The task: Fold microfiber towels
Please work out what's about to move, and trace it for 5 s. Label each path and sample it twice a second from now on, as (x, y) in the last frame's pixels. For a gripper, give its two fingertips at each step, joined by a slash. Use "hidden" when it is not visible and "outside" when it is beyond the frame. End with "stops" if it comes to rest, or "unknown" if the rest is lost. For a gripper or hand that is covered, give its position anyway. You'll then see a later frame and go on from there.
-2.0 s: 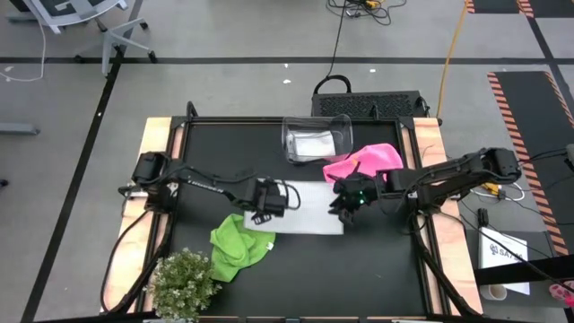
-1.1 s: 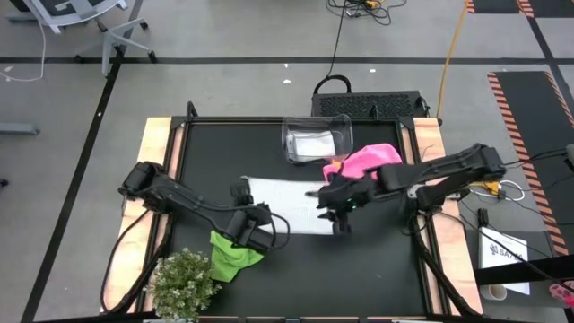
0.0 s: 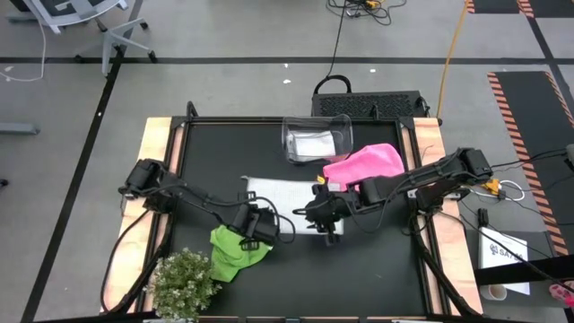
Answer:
robot's left gripper: (254, 214)/(254, 224) (253, 213)/(255, 223) (252, 215)/(255, 224) (248, 215)/(249, 225) (253, 226)/(253, 235) (255, 221)/(255, 231) (255, 221)/(255, 230) (256, 221)/(257, 231) (254, 225)/(253, 234) stops
robot's right gripper: (308, 226)/(307, 219) (319, 226)/(318, 217) (327, 238)/(326, 228) (331, 241)/(331, 232) (330, 241)/(329, 232) (333, 241)/(332, 232) stops

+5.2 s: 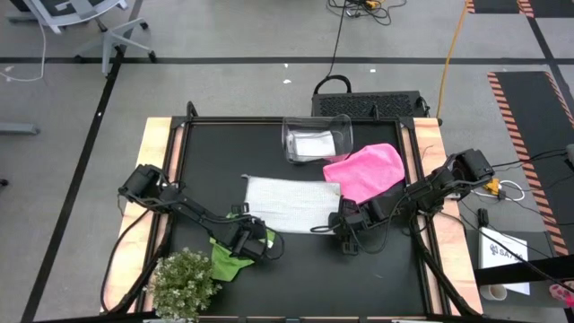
robot's left gripper: (251, 222)/(252, 231) (251, 231)/(251, 231) (256, 230)/(256, 230) (255, 233)/(255, 233) (257, 231)/(257, 231) (263, 218)/(263, 218) (261, 204)/(261, 204) (262, 190)/(262, 190) (255, 189)/(255, 189) (260, 183)/(261, 184) (258, 178)/(261, 183)
robot's right gripper: (335, 236)/(335, 230) (336, 235)/(336, 235) (338, 242)/(338, 242) (343, 234)/(343, 234) (343, 234)/(343, 234) (343, 233)/(343, 233) (344, 207)/(344, 207) (343, 193)/(343, 193) (346, 191)/(346, 191) (346, 194)/(346, 193) (346, 191)/(348, 187)

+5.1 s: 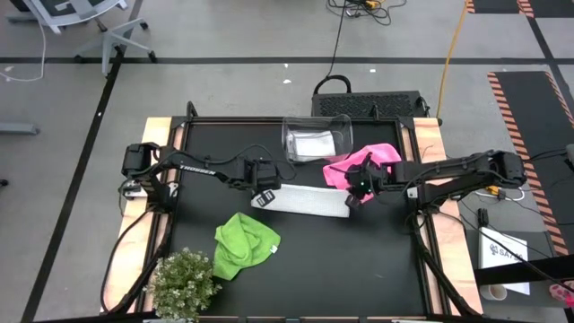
robot's left gripper: (258, 177)/(261, 183) (272, 180)/(275, 185) (284, 196)/(285, 196) (280, 191)/(280, 191) (281, 196)/(281, 196) (283, 198)/(283, 198) (290, 202)/(291, 202) stops
robot's right gripper: (345, 188)/(347, 184) (325, 182)/(325, 182) (323, 183)/(323, 183) (303, 190)/(303, 190) (296, 193)/(296, 193) (295, 195)/(295, 195) (297, 198)/(297, 198) (307, 201)/(307, 201) (324, 202)/(324, 202) (343, 200)/(343, 200) (315, 200)/(315, 200)

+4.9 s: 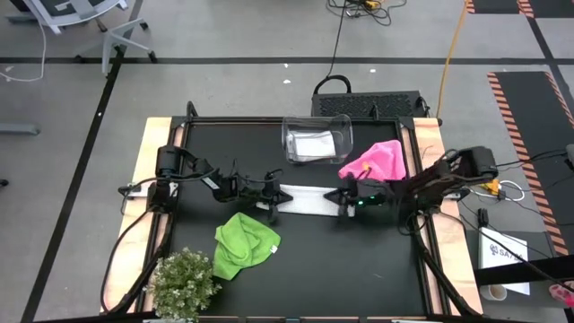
robot's left gripper: (289, 203)/(289, 204) (289, 203)/(289, 203) (289, 204)/(289, 204) (289, 204)/(289, 204) (289, 204)/(289, 204) (292, 199)/(292, 201) (284, 195)/(284, 195) (279, 201)/(279, 201) (275, 202)/(275, 203) stops
robot's right gripper: (322, 197)/(322, 197) (296, 209)/(296, 209) (303, 212)/(303, 212) (327, 210)/(327, 210) (342, 207)/(342, 207) (336, 203)/(336, 203) (328, 196)/(328, 196) (329, 189)/(329, 189) (334, 180)/(334, 180) (344, 191)/(344, 191) (346, 194)/(352, 188)

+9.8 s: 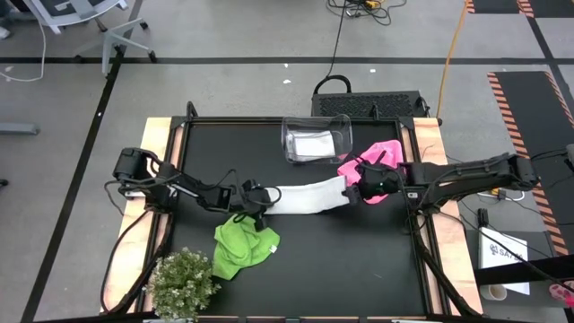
white microfiber towel: (307, 197) (313, 197) (324, 196) (317, 197) (312, 199) (309, 199) stops
robot's left gripper: (275, 205)/(275, 205) (290, 206)/(290, 206) (298, 200)/(298, 200) (284, 196)/(284, 197) (280, 193)/(280, 193) (279, 192)/(280, 193) (281, 192)/(282, 193) (300, 202)/(300, 203) (303, 201)/(303, 201) (295, 194)/(295, 195) (295, 195)/(295, 195)
robot's right gripper: (343, 193)/(343, 193) (349, 193)/(349, 193) (362, 190)/(362, 190) (332, 193)/(332, 193) (302, 200)/(302, 200) (298, 200)/(300, 198) (290, 200)/(292, 197) (300, 208)/(301, 207) (302, 200)/(302, 200) (304, 196)/(304, 196) (307, 186)/(307, 186)

